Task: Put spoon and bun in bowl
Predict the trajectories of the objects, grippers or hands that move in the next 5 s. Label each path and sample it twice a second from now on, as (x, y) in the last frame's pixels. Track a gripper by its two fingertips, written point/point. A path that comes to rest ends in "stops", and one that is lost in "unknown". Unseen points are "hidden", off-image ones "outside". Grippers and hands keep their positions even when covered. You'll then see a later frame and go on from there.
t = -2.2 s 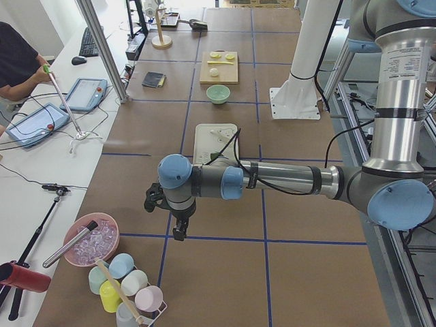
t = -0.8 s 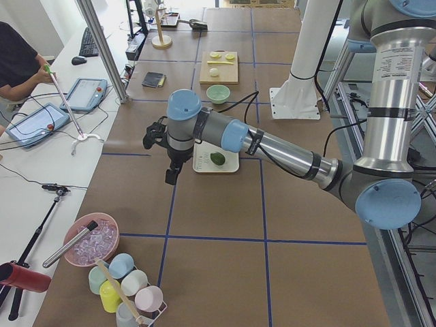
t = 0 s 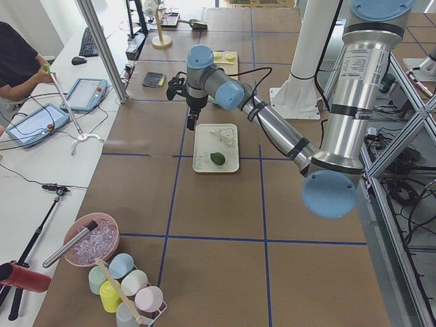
white spoon: (221, 136) (221, 136) (221, 136) (221, 136) (221, 136) (221, 136) (221, 136) (221, 136) (221, 135) (220, 133) (215, 122)
robot's left gripper: (196, 126)/(201, 110) (206, 129)/(208, 115) (210, 133)/(212, 121) (211, 138)/(213, 127) (213, 139)/(215, 127) (215, 139)/(217, 128) (217, 141)/(219, 130) (218, 141)/(219, 131) (219, 138)/(219, 135) (218, 133)/(219, 131) (209, 116)/(209, 114)
robot's right gripper: outside outside outside outside outside outside outside outside outside outside (205, 12)/(207, 9)

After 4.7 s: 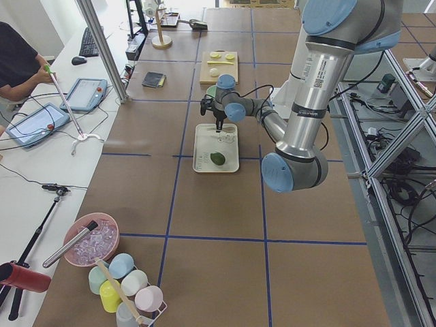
white spoon: (220, 132) (213, 116) (205, 101) (202, 92) (203, 89) (207, 89) (210, 88) (211, 89) (212, 91) stops
robot's left gripper: (215, 129)/(215, 126) (207, 110)/(207, 108) (202, 101)/(201, 99) (199, 93)/(199, 91) (203, 91)/(202, 89) (207, 91)/(206, 88) (209, 90)/(208, 88) (210, 90)/(210, 88) (212, 91)/(211, 89) (211, 94)/(207, 83) (203, 96)/(201, 83)
robot's right gripper: (205, 2)/outside (206, 19)/(208, 16) (208, 41)/(210, 36) (211, 59)/(212, 53) (212, 68)/(214, 61) (212, 73)/(213, 65) (213, 75)/(214, 69) (213, 74)/(214, 72) (212, 71)/(212, 69) (211, 68)/(211, 67) (208, 67)/(208, 66)

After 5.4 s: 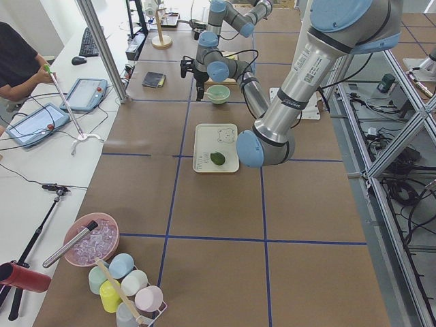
robot's left gripper: (195, 104)/(195, 91) (174, 125)/(178, 113) (158, 151)/(168, 139) (150, 177)/(162, 165) (158, 207)/(170, 190) (165, 226)/(173, 205) (166, 228)/(174, 206) (168, 230)/(176, 208) stops
robot's right gripper: (208, 70)/(208, 69) (212, 82)/(212, 82) (213, 86)/(213, 84) (213, 86)/(213, 80) (213, 86)/(213, 80) (208, 76)/(209, 70) (200, 50)/(201, 44) (202, 30)/(202, 24) (209, 18)/(208, 13) (215, 9)/(213, 4) (219, 8)/(218, 4)

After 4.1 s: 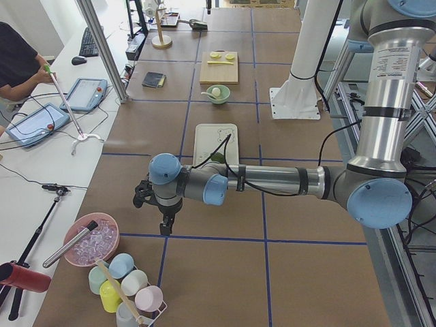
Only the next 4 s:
robot's right gripper: (211, 15)/(210, 10) (216, 8)/(214, 3) (219, 8)/(218, 4) (219, 8)/(219, 4) stops

